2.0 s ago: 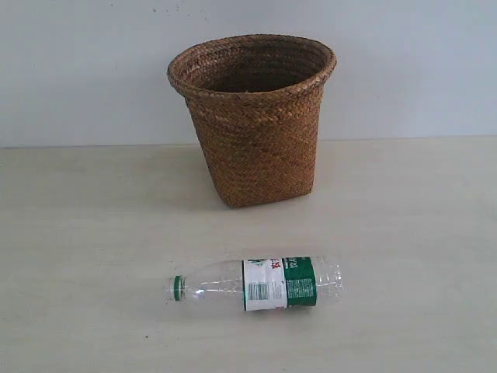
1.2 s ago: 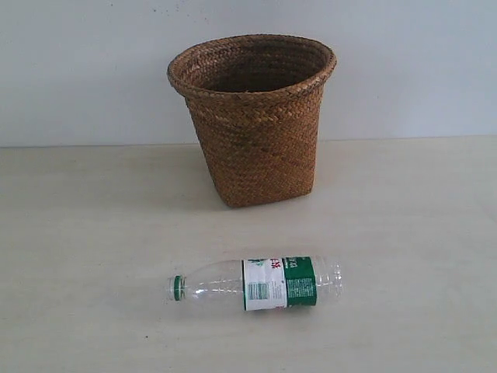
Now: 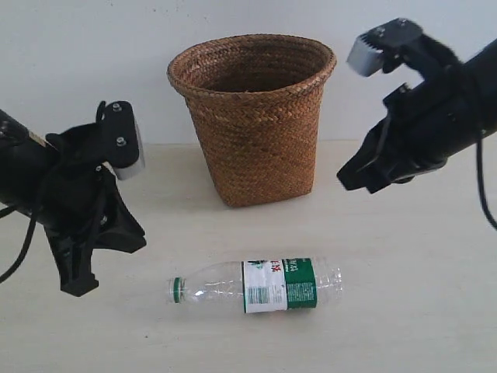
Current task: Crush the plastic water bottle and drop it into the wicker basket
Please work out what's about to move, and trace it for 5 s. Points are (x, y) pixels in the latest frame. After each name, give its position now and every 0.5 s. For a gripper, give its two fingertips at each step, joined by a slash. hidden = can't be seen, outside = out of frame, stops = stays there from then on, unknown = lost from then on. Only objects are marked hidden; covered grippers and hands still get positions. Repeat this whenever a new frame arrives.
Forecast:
clear plastic water bottle: (257, 285) (257, 285) (257, 285) (260, 283) (262, 281) (261, 281) (259, 277) (257, 272) (256, 269) (257, 273) (258, 282)
robot's left gripper: (140, 243)/(140, 246) (161, 240)/(160, 295) (191, 257)/(185, 308) (193, 279)/(190, 303) (194, 278)/(191, 302) (194, 277)/(191, 301) (193, 277)/(191, 301) (194, 272)/(193, 296) (196, 272)/(196, 296) (194, 280)/(192, 303) (193, 286)/(190, 310)
robot's right gripper: (338, 187)/(339, 187) (309, 223)/(309, 223) (308, 231)/(308, 231) (308, 231)/(308, 231) (299, 233)/(299, 233) (274, 265)/(275, 265) (274, 284)/(274, 284) (273, 281)/(273, 281) (271, 290)/(271, 290) (273, 264)/(273, 264) (239, 251)/(239, 250)

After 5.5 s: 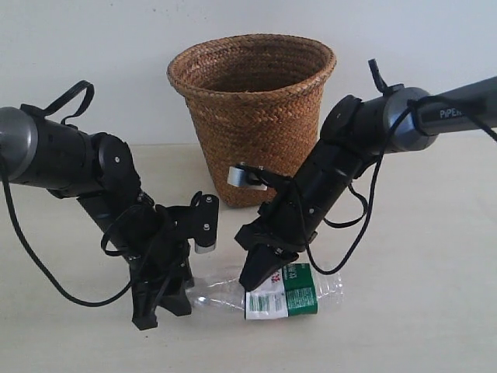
clear plastic water bottle: (259, 292) (256, 295) (259, 300) (266, 279) (276, 199) (280, 27) (259, 67) hidden hidden hidden hidden
robot's left gripper: (191, 287)/(187, 312) (190, 287)/(186, 312) (192, 288)/(189, 312) (195, 277)/(193, 301) (192, 208)/(190, 236) (200, 45)/(208, 73) outside/(225, 60) (188, 74)/(189, 77) (56, 142)/(59, 144) (4, 161)/(8, 164) outside
robot's right gripper: (241, 287)/(241, 287) (238, 301)/(239, 301) (251, 307)/(251, 307) (306, 209)/(306, 209) (468, 190)/(468, 190) (431, 218)/(432, 218) (396, 212)/(397, 212) (402, 208)/(402, 208) outside outside outside

